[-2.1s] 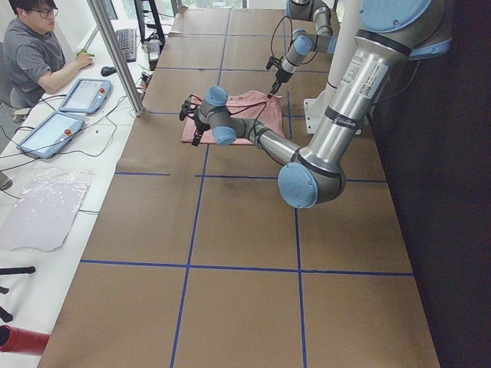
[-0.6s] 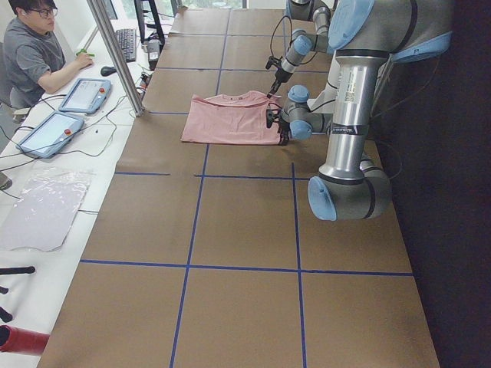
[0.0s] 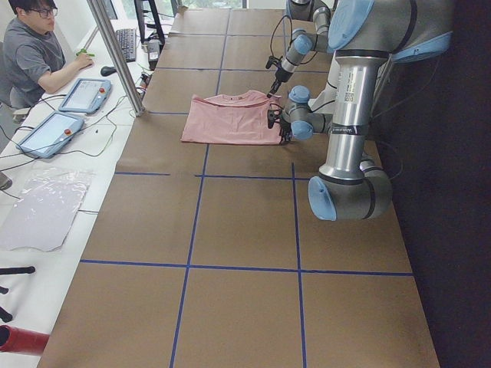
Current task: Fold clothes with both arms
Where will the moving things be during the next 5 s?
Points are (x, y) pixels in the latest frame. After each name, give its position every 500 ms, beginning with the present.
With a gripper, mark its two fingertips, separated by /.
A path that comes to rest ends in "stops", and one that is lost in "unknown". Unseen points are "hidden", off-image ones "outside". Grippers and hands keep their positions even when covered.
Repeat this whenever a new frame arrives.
pink shirt: (232, 120) (232, 120) (233, 119) (233, 119) (234, 118) (247, 113) (253, 112) (248, 116) (245, 118) stops
robot's left gripper: (281, 144)/(280, 136) (283, 144)/(283, 137) (284, 144)/(284, 138) (284, 142)/(284, 139) (285, 133)/(285, 132) (294, 107)/(294, 107) (293, 95)/(293, 94) (273, 102)/(273, 102) (250, 112)/(250, 112) (214, 135)/(215, 130) (206, 138)/(213, 125)
robot's right gripper: (268, 98)/(268, 97) (268, 97)/(268, 97) (267, 97)/(268, 97) (267, 97)/(267, 97) (268, 96)/(268, 96) (273, 80)/(273, 79) (277, 73)/(277, 73) (262, 79)/(262, 79) (241, 89)/(241, 89) (212, 100)/(214, 93) (207, 97)/(211, 86)

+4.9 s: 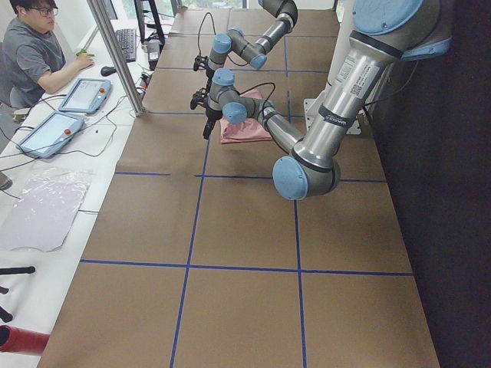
robot's left gripper: (206, 139)/(212, 126) (207, 132)/(214, 118) (197, 135)/(208, 122) (167, 156)/(185, 144) (181, 204)/(197, 186) (202, 254)/(212, 228) (214, 263)/(220, 236) (210, 259)/(218, 232) (212, 261)/(219, 234) (213, 272)/(218, 244) (209, 278)/(215, 249)
robot's right gripper: (207, 98)/(210, 87) (209, 91)/(212, 81) (214, 50)/(213, 41) (221, 16)/(217, 8) (242, 7)/(241, 1) (254, 6)/(254, 0) stops

